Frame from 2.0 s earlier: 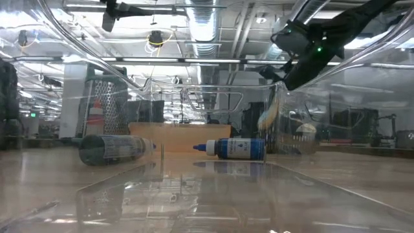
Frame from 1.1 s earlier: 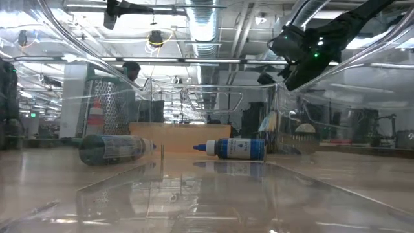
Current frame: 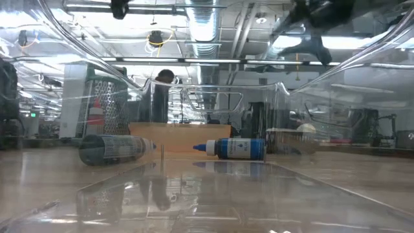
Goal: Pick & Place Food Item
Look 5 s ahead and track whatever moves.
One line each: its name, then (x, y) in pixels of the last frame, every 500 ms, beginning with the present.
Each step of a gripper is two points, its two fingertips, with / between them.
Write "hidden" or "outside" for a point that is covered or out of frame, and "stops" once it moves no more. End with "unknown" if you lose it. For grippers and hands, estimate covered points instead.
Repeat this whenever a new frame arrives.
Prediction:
orange food coloring bottle: (96, 122) (96, 122) (96, 122) (96, 122) (96, 122) (97, 121) (98, 121) (100, 119) (103, 121) stops
robot's left gripper: outside outside (71, 51)/(80, 46) (89, 91)/(106, 87) (89, 101)/(105, 99) (96, 110)/(112, 109) (96, 109)/(110, 109) (98, 109)/(110, 109) (103, 109)/(106, 108) (104, 99)/(104, 99) (104, 100)/(122, 97)
robot's right gripper: (268, 37)/(276, 54) outside/(266, 2) outside/(267, 2) outside outside outside outside outside outside outside outside

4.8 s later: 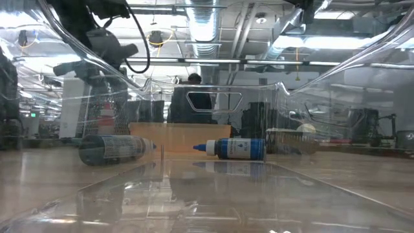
orange food coloring bottle: (107, 122) (107, 122) (107, 121) (116, 96) (125, 71) (151, 45) (167, 58) (176, 74) (175, 94) (173, 114) (173, 118)
robot's left gripper: (110, 96)/(120, 94) (108, 110)/(128, 108) (102, 116)/(119, 116) (104, 117)/(113, 117) (118, 91)/(125, 87) (156, 34)/(154, 26) (180, 26)/(172, 18) (191, 62)/(184, 57) (186, 79)/(177, 75) (185, 70)/(177, 65) (124, 26)/(114, 13)

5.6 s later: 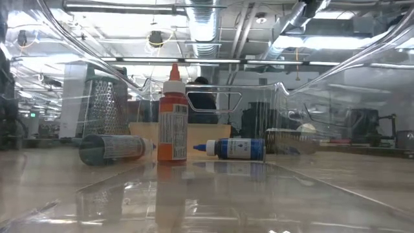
robot's left gripper: outside outside outside outside outside (52, 44)/(52, 44) (11, 32)/(5, 20) outside outside outside outside

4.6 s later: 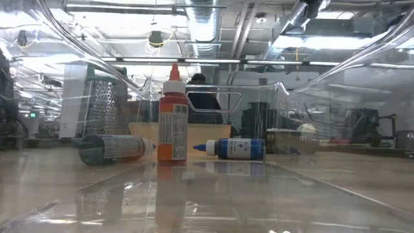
red food coloring bottle: hidden hidden hidden hidden hidden (168, 30) (201, 97) (228, 151) stops
dark bottle with blue tip: (115, 149) (115, 149) (115, 149) (115, 149) (115, 149) (115, 149) (115, 149) (115, 149) (115, 149) (113, 149) (94, 145)
robot's left gripper: outside outside outside outside outside outside outside (82, 56)/(91, 45) (123, 113)/(139, 103) (135, 149)/(153, 135) (122, 168)/(137, 162)

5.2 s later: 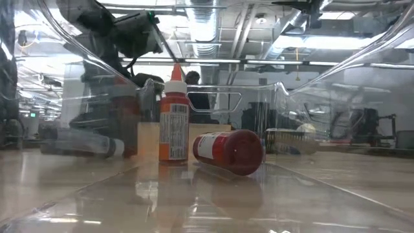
red food coloring bottle: (228, 151) (228, 151) (228, 151) (228, 151) (218, 151) (198, 153) (195, 153) stops
dark bottle with blue tip: (83, 142) (131, 68) (195, 33) (243, 69) (237, 108) (246, 124) stops
robot's left gripper: (125, 162)/(128, 160) (161, 66)/(163, 64) (214, 6)/(215, 3) (283, 29)/(284, 26) (251, 71)/(258, 64) outside outside outside outside outside (116, 24)/(117, 19)
robot's right gripper: outside outside outside/(272, 1) outside/(272, 4) outside/(273, 11) (287, 18)/(293, 40) outside outside outside outside (376, 91)/(388, 93)

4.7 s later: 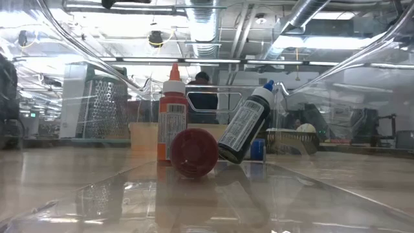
red food coloring bottle: (194, 153) (194, 153) (194, 153) (194, 153) (193, 153) (191, 153) (191, 153) (191, 153) (191, 153) (191, 153) (185, 153)
blue Chefmaster bottle: hidden (283, 49) (270, 39) (261, 69) (252, 99) (240, 109) (235, 113) (235, 113) (235, 113) (235, 113) (232, 110)
robot's left gripper: outside (105, 50)/(106, 44) (126, 63)/(126, 56) (128, 63)/(129, 57) (130, 54)/(130, 47) (125, 68)/(122, 62) (106, 70)/(104, 66) (102, 91)/(100, 88) stops
robot's right gripper: outside (308, 62)/(316, 67) outside (265, 39)/(271, 52) (244, 64)/(258, 84) (255, 39)/(271, 70) (249, 38)/(264, 67) (233, 81)/(243, 93) (217, 129)/(225, 135) (200, 138)/(209, 143) (204, 159)/(213, 158)

